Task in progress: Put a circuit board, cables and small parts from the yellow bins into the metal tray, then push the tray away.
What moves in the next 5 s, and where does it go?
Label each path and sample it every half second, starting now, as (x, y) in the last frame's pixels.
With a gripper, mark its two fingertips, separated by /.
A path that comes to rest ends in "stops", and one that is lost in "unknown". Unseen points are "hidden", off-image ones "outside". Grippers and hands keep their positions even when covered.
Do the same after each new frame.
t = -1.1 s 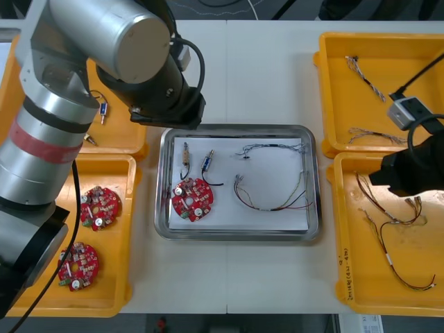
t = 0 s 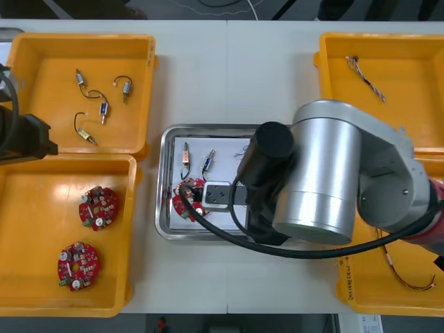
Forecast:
metal tray: (237, 182) (237, 182) (237, 182) (237, 182) (236, 172) (236, 144) (236, 114) (232, 91) (233, 75) (234, 63) (235, 62)
robot's left gripper: (54, 152)/(28, 156) (21, 182)/outside (34, 186)/(7, 190) stops
robot's right gripper: (256, 226)/(259, 200) (239, 239)/(239, 215) (239, 250)/(238, 226) (242, 245)/(240, 222) (241, 231)/(240, 224) (240, 199)/(240, 193) (239, 163)/(239, 157) (233, 137)/(234, 132) (234, 118)/(234, 113) (236, 105)/(236, 101) (236, 113)/(237, 92)

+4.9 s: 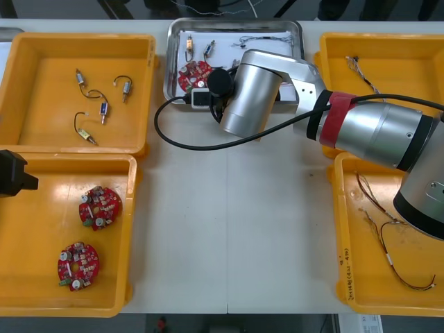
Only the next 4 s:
robot's right gripper: (236, 111)/(236, 91) (229, 120)/(232, 98) (259, 147)/(267, 124) (309, 128)/(327, 108) (392, 154)/(417, 146) (443, 174)/outside (433, 176)/outside (430, 178)/outside (429, 179)/outside

